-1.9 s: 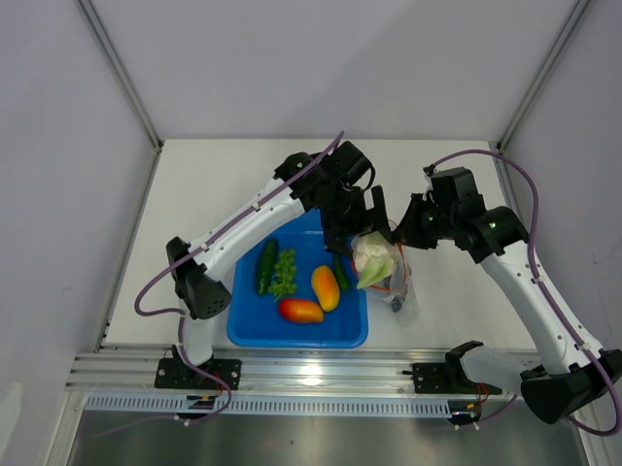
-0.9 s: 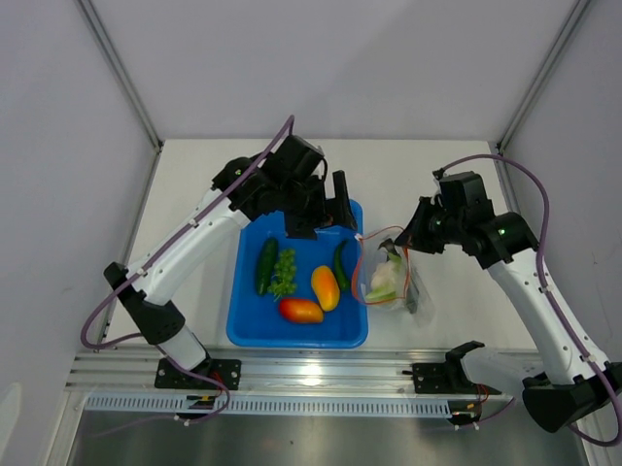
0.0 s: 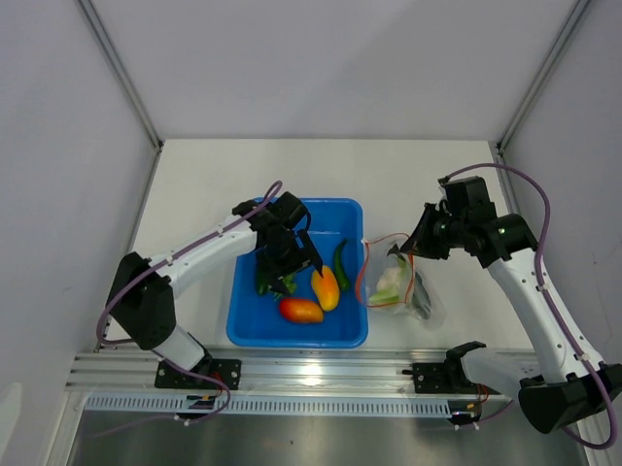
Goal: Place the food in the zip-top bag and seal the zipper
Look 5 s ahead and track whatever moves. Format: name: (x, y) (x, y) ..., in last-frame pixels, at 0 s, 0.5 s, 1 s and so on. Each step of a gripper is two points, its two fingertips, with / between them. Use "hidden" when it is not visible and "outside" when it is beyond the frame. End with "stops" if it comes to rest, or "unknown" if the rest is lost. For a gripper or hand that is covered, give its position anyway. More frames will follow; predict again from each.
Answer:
clear zip-top bag with orange zipper: (398, 280) (399, 280) (402, 281) (403, 282) (403, 282) (399, 277) (394, 272) (393, 266) stops
red-orange mango: (301, 311) (308, 312) (308, 312) (308, 311) (320, 278) (347, 241) (370, 236) (381, 241) (385, 256) (386, 270) (388, 271)
gray toy fish: (415, 282) (416, 282) (420, 284) (421, 284) (421, 283) (413, 279) (406, 272) (408, 271) (407, 270) (404, 268) (407, 264)
robot's left gripper: (291, 293)/(320, 276) (291, 310)/(315, 293) (296, 314)/(314, 301) (297, 312)/(315, 300) (309, 277)/(328, 266) (337, 235)/(355, 226) (366, 225)/(385, 221) (376, 230)/(397, 230) (368, 235)/(401, 234) (355, 242)/(386, 243) (362, 271)/(373, 272)
robot's right gripper: (402, 249)/(402, 249) (404, 249)/(404, 249) (406, 250)/(406, 250) (408, 250)/(408, 250) (407, 249)/(407, 249) (400, 246)/(400, 246) (398, 236)/(398, 236) (400, 232)/(400, 232) stops

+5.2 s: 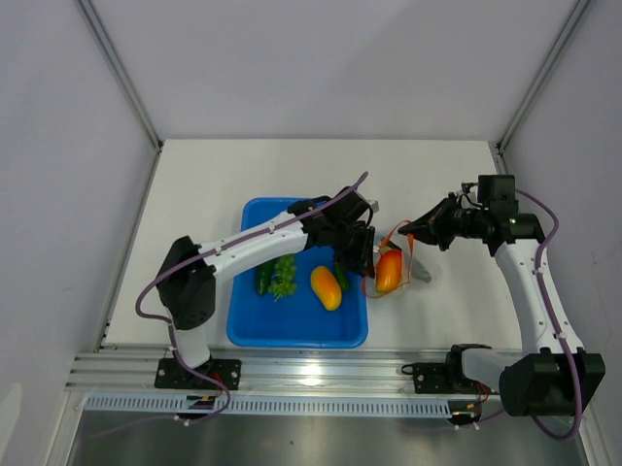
clear zip-top bag with orange zipper: (397, 262) (399, 263) (403, 261) (417, 261) (418, 264) (416, 263) (417, 260) (405, 267) (419, 249) (413, 258) (403, 269)
white cauliflower with green leaves: (389, 275) (390, 275) (395, 271) (409, 267) (408, 269) (405, 269) (406, 275) (395, 284) (411, 273) (399, 277) (392, 285)
red-orange mango: (389, 271) (391, 272) (399, 270) (420, 271) (415, 274) (412, 271) (416, 269) (408, 286) (423, 263) (426, 265) (413, 277)
gray toy fish: (409, 262) (409, 264) (410, 263) (419, 264) (429, 270) (426, 271) (418, 279) (406, 280) (423, 270) (419, 274) (408, 283)
robot's left gripper: (368, 275)/(373, 276) (366, 274)/(381, 276) (370, 275)/(370, 275) (405, 246)/(405, 246) (367, 270)/(396, 271) (384, 270)/(402, 270) (407, 257)/(407, 257) (392, 273)/(392, 273) (401, 258)/(401, 258) (413, 235)/(413, 235) (396, 265)/(396, 265)
robot's right gripper: (400, 230)/(400, 230) (401, 233)/(401, 233) (401, 228)/(401, 228) (438, 244)/(438, 244) (438, 243)/(438, 243) (432, 239)/(432, 239) (444, 227)/(444, 227) (428, 270)/(428, 270) (435, 246)/(435, 246) (442, 219)/(442, 219) (435, 261)/(435, 261)

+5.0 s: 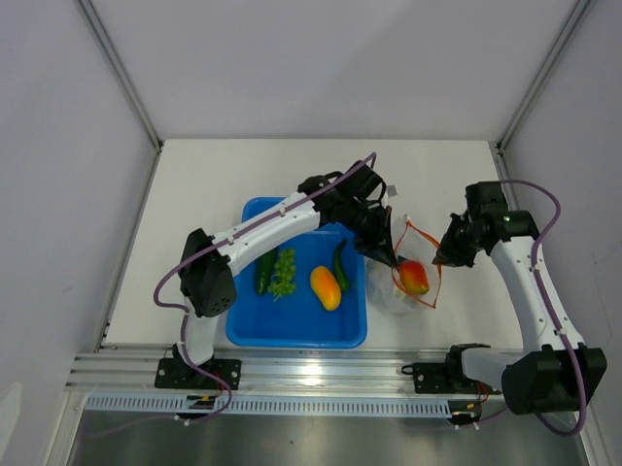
red-orange mango: (413, 278) (417, 270) (410, 260) stops
yellow mango: (326, 288) (326, 288) (326, 288) (326, 288) (326, 288) (325, 288) (325, 284) (324, 279) (329, 270) (375, 216) (395, 227)
robot's left gripper: (396, 265)/(396, 265) (387, 269)/(387, 269) (377, 257)/(394, 256) (334, 229)/(365, 226) (301, 261)/(332, 249) (311, 274)/(340, 261) (311, 288)/(340, 274) (317, 294)/(337, 285) (319, 269)/(339, 260) (370, 205)/(392, 204) (393, 223)/(414, 226)
robot's right gripper: (435, 261)/(435, 261) (441, 252)/(441, 252) (440, 253)/(440, 253) (437, 253)/(437, 253) (435, 253)/(435, 253) (435, 254)/(435, 254) (435, 256)/(435, 256) (437, 256)/(437, 256) (435, 255)/(435, 255) (425, 255)/(425, 255) (418, 253)/(418, 253)

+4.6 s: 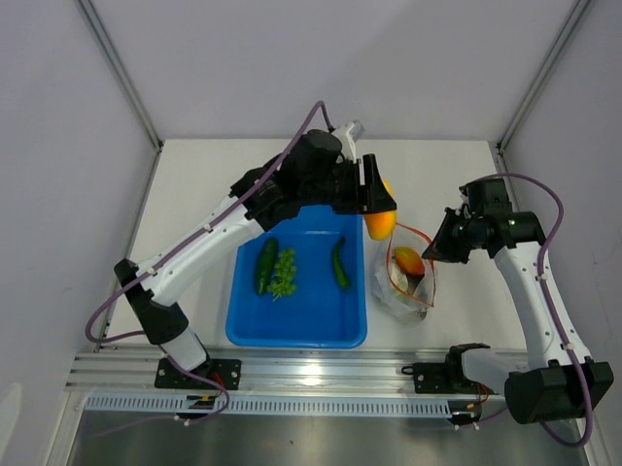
yellow mango: (380, 211) (396, 228) (401, 259) (406, 279) (413, 281) (413, 278) (418, 284) (424, 293) stops
robot's left gripper: (372, 206)/(394, 205) (394, 224)/(416, 226) (393, 240)/(423, 244) (375, 239)/(405, 242) (361, 259)/(382, 261) (383, 259)/(383, 259) (380, 267)/(380, 267) (371, 267)/(380, 268) (330, 232)/(361, 231) (314, 259)/(343, 254) (327, 261)/(352, 254)
robot's right gripper: (424, 255)/(424, 255) (418, 253)/(418, 253) (420, 251)/(420, 251) (421, 251)/(421, 251) (420, 251)/(420, 251) (425, 251)/(425, 251) (439, 243)/(439, 243) (434, 256)/(434, 256) stops

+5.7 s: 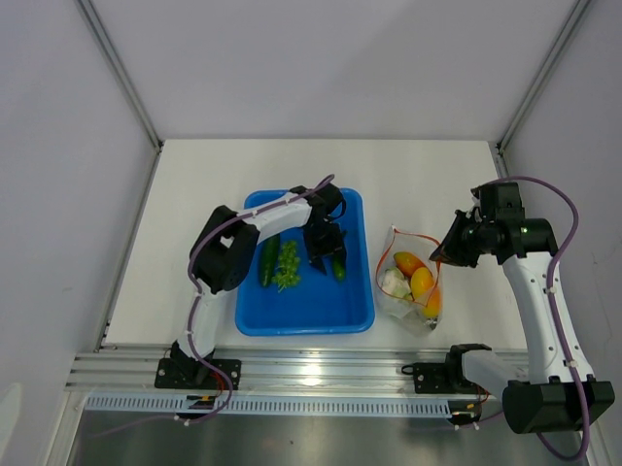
green chili pepper: (337, 257) (325, 263) (337, 256) (363, 245) (403, 248) (400, 265) (399, 256) (389, 270) (391, 276) stops
robot's left gripper: (327, 273)/(343, 267) (323, 280)/(331, 277) (327, 257)/(336, 257) (354, 278)/(362, 276) (400, 271)/(406, 267) (396, 291)/(403, 284) (393, 283)/(402, 277) (385, 294)/(394, 289) (377, 297)/(396, 289) (380, 267)/(406, 252) (322, 237)/(353, 226)

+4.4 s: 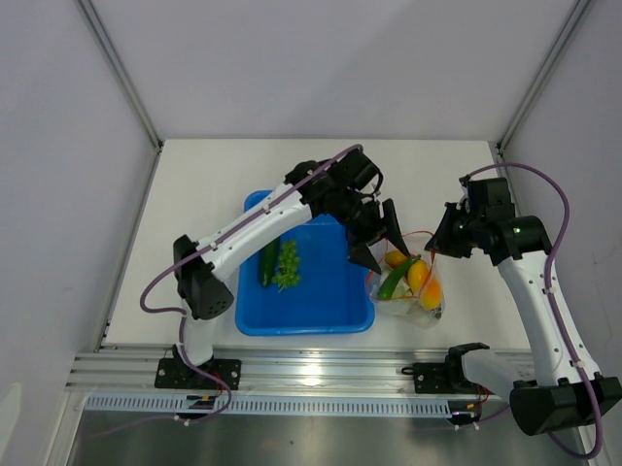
green grape bunch: (288, 265) (288, 265) (288, 265) (288, 265) (287, 266) (286, 267) (286, 266) (291, 252) (317, 223) (354, 236) (378, 267)
robot's left gripper: (382, 271)/(408, 257) (331, 239)/(361, 227) (277, 255)/(310, 250) (267, 266)/(298, 266) (267, 270)/(296, 270) (273, 281)/(291, 280) (278, 283)/(288, 283) (283, 272)/(292, 271) (307, 226)/(315, 225) (350, 252)/(356, 253) (367, 280)/(372, 281)

